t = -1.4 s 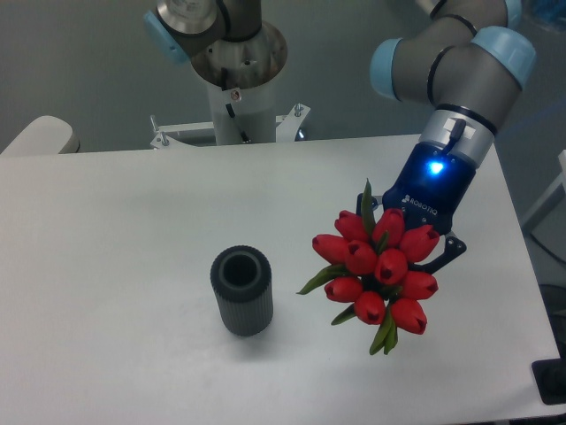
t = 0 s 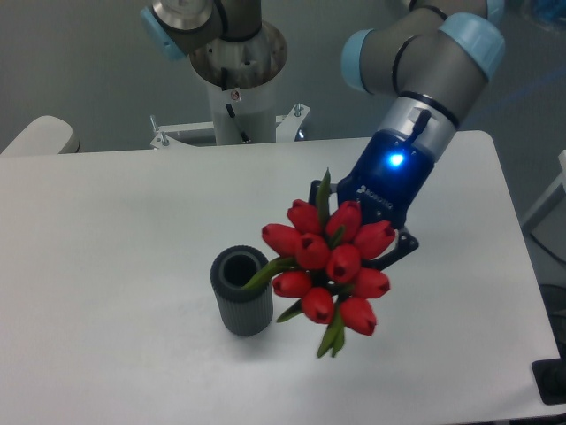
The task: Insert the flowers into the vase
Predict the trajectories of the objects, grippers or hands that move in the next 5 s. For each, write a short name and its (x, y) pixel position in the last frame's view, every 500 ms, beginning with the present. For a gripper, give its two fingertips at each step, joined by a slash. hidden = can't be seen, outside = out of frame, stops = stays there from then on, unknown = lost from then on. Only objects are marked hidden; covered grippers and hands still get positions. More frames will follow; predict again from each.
red tulip bouquet: (328, 266) (294, 247) (260, 223) (237, 210) (222, 208) (220, 217) (225, 228) (230, 237) (231, 247) (232, 258) (232, 263)
gripper: (335, 292)/(310, 276) (294, 284)/(271, 264) (262, 269)/(241, 247) (230, 246)/(211, 224) (219, 249)/(201, 227) (219, 256)/(203, 237) (225, 267)/(211, 249) (232, 274)/(218, 257) (235, 279)/(218, 258) (244, 286)/(215, 250) (254, 288)/(218, 244)

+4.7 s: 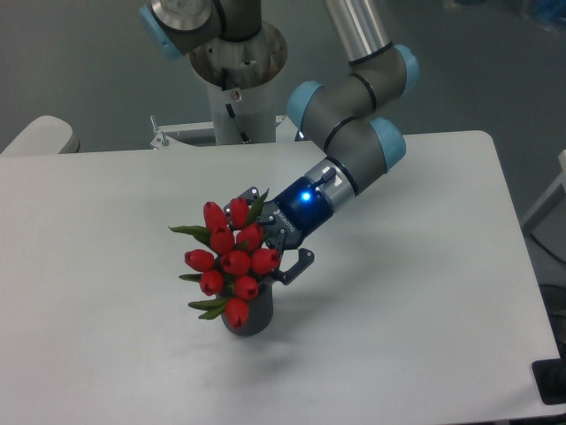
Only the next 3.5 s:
gripper: (248, 288)/(214, 246) (262, 287)/(225, 244) (295, 289)/(255, 250) (344, 292)/(298, 257) (436, 292)/(381, 265) (539, 287)/(472, 261) (549, 278)/(490, 243) (546, 274)/(491, 237)

